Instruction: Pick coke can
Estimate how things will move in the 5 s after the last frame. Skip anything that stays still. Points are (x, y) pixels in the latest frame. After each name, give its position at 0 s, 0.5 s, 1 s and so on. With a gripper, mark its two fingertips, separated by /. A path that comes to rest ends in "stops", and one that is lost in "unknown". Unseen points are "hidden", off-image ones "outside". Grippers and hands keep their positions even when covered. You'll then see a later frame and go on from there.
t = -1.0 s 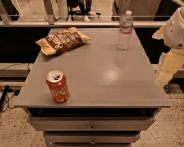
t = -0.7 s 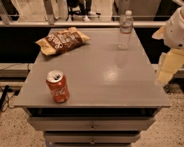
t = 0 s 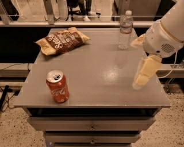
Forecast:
red coke can: (58, 86) (58, 86) (58, 86) (58, 86) (58, 86) (58, 86) (58, 86) (58, 86) (58, 86) (58, 86) (60, 82)
robot gripper: (131, 44)/(136, 87) (106, 49)/(109, 90) (96, 52)/(98, 92) (93, 54)/(94, 94) (90, 57)/(90, 96) (82, 61)/(82, 98) (72, 63)/(72, 98) (66, 66)/(65, 101) (63, 68)/(61, 105) (57, 73)/(54, 104) (56, 73)/(54, 96)

